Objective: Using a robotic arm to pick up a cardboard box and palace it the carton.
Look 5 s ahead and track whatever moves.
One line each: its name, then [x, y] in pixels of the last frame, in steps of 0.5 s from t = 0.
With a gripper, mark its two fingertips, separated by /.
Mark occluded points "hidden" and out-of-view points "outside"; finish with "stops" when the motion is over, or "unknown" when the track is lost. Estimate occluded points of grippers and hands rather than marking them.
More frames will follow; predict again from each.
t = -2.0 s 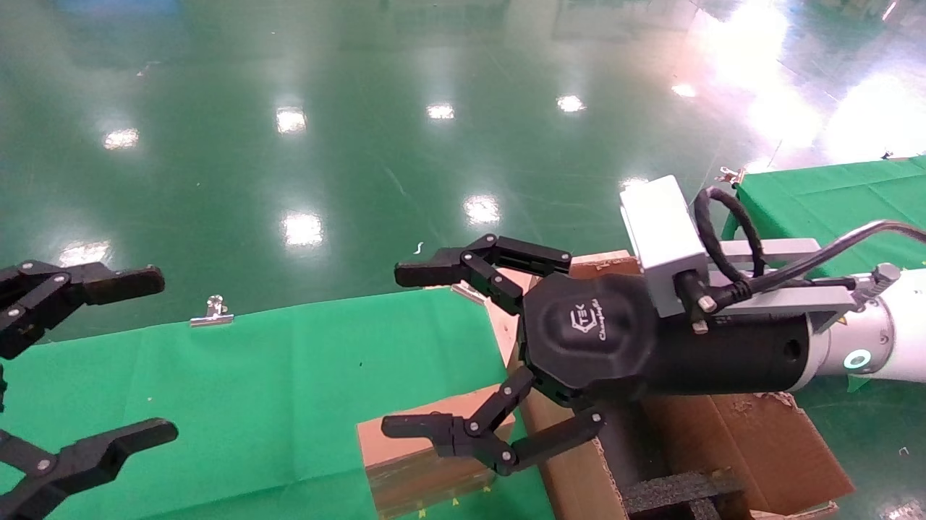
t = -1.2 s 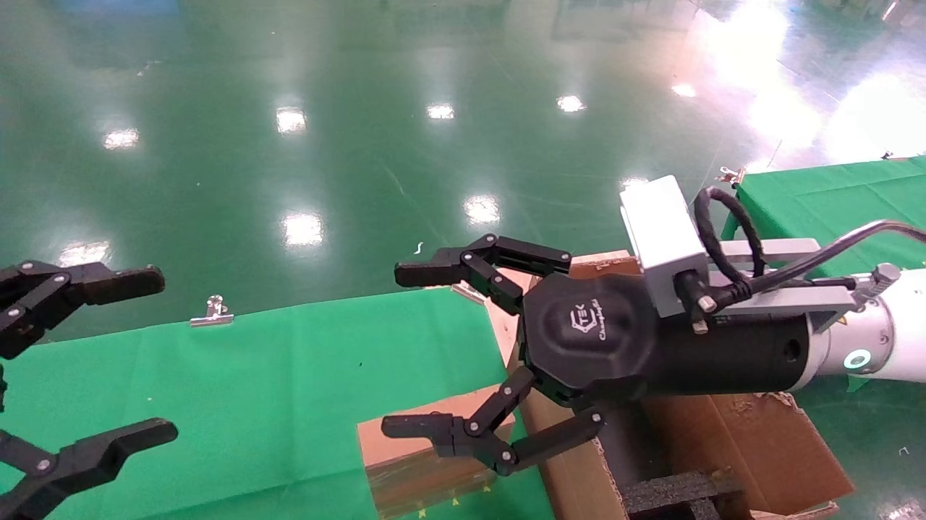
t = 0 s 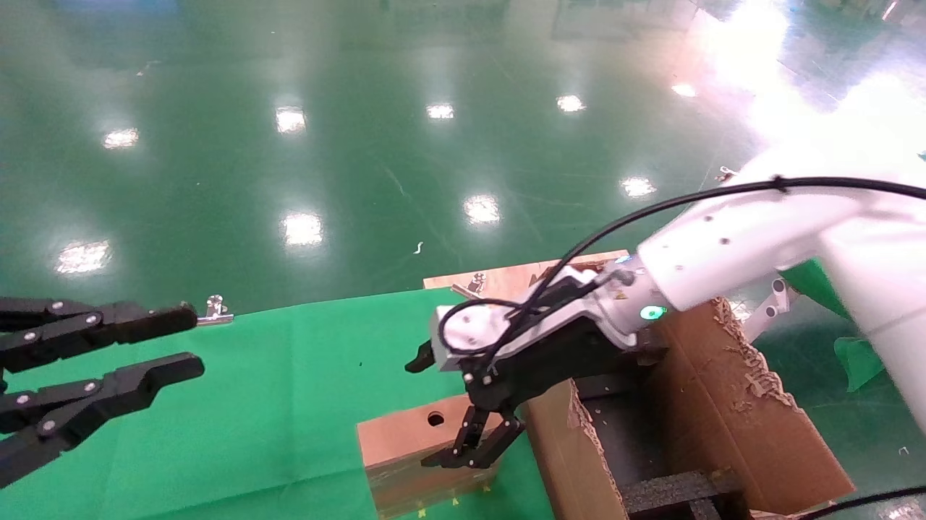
small brown cardboard box: [433, 451] [433, 451] [433, 451] [433, 451] [434, 453] [430, 439] [461, 288] [538, 249] [638, 300] [704, 332] [704, 335]
robot's left gripper: [91, 390]/[84, 336] [94, 368]/[92, 354] [93, 364]/[92, 357] [93, 376]/[89, 347] [83, 410]/[73, 323] [66, 437]/[54, 309] [60, 444]/[48, 306] stops
robot's right gripper: [425, 459]/[411, 385] [451, 463]/[426, 399] [466, 463]/[436, 402] [462, 460]/[435, 407] [453, 452]/[437, 419] [445, 409]/[438, 393] [476, 271]/[472, 256] [566, 224]/[564, 209] [702, 275]/[702, 261] [714, 312]/[715, 301] [716, 317]/[718, 307]

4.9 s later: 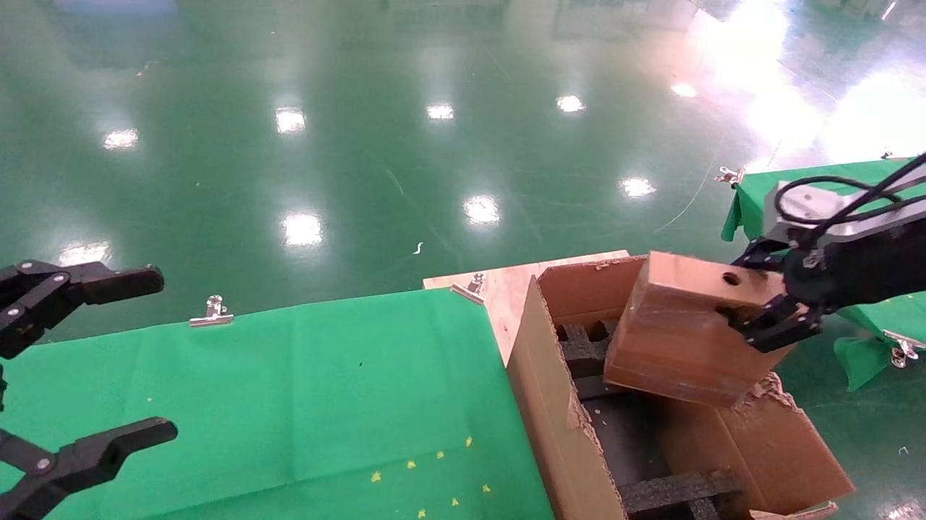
small brown cardboard box: [702, 329] [715, 357] [746, 363] [754, 354] [734, 363] [718, 381] [705, 396] [697, 405] [690, 416] stops
robot's right gripper: [714, 315]/[715, 305] [722, 335]/[727, 328] [751, 344]/[760, 340] [763, 331]/[773, 329] [745, 341]/[755, 338] [726, 357]/[735, 354] [711, 380]/[720, 378] [695, 397]/[703, 395] [686, 417]/[693, 415] [681, 426]/[688, 424] [679, 419]/[691, 415]

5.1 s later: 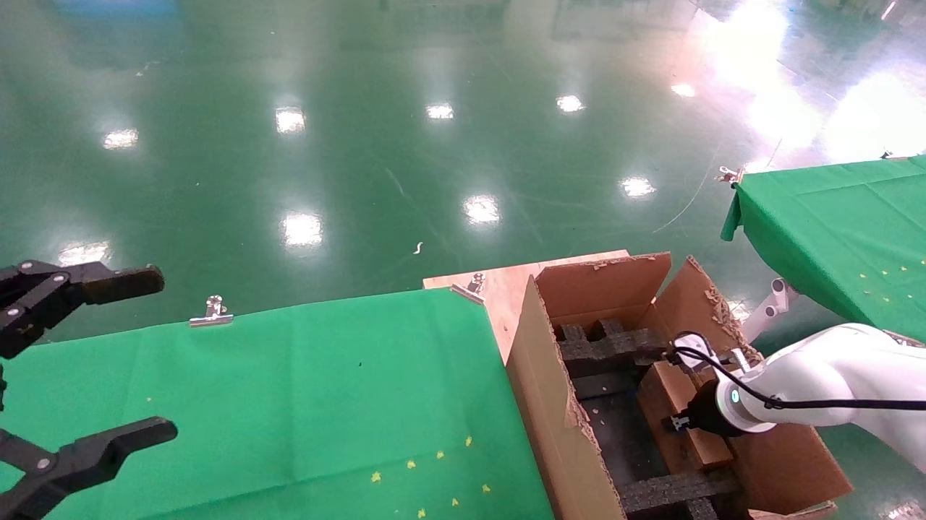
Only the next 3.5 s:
robot's right gripper: [679, 417]/[693, 413] [675, 401]/[706, 391] [617, 286]/[662, 271] [541, 188]/[591, 175] [514, 210]/[561, 193] [456, 269]/[496, 237] [406, 326]/[436, 273] [380, 382]/[396, 295]

